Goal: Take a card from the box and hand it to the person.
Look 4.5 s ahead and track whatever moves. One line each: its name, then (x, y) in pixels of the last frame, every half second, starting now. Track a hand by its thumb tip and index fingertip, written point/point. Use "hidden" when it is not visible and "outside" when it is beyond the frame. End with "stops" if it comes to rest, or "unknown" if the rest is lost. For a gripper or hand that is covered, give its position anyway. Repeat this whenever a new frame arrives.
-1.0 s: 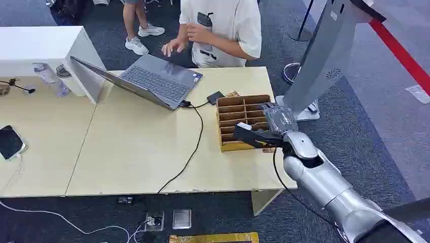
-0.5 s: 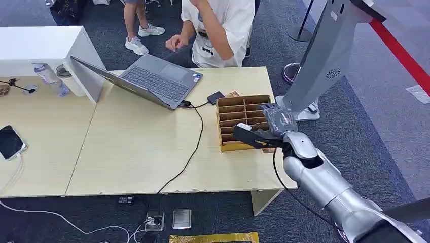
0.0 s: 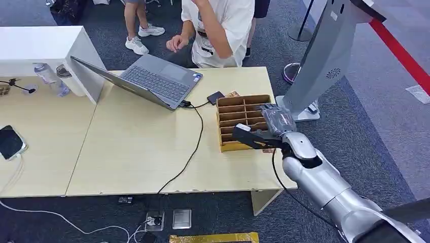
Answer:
robot hand: (261, 125)/(258, 108) (259, 128)/(255, 112) (257, 130)/(255, 119) (256, 131)/(254, 124) (255, 131)/(253, 124) (260, 119)/(258, 111) (265, 108)/(262, 99) (269, 96)/(267, 86) (261, 81)/(259, 69) (254, 78)/(252, 66)
human hand on the right: (196, 1)/(191, 1) (196, 1)/(191, 1) (202, 2)/(198, 1) (190, 15)/(184, 14) (193, 28)/(187, 30) (216, 48)/(212, 53) (240, 69)/(237, 76) (263, 90)/(262, 99) (246, 65)/(239, 70) (246, 62)/(241, 68)

